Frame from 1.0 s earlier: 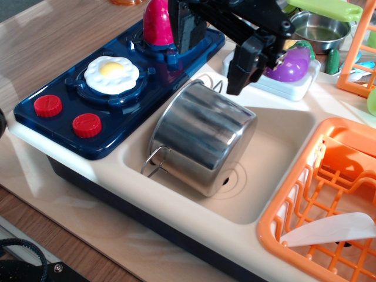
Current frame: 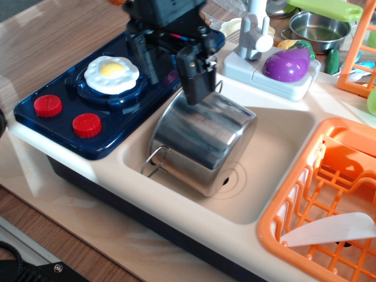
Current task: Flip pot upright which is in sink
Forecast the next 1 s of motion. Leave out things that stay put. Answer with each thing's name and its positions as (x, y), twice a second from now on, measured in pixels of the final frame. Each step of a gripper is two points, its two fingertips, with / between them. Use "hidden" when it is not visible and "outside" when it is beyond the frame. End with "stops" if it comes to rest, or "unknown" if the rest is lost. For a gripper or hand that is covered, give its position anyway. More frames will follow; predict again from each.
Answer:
stainless steel pot: (201, 137) (201, 137) (213, 145)
black robot gripper: (159, 82)/(197, 103) (174, 102)/(213, 120) (208, 119)/(248, 138)

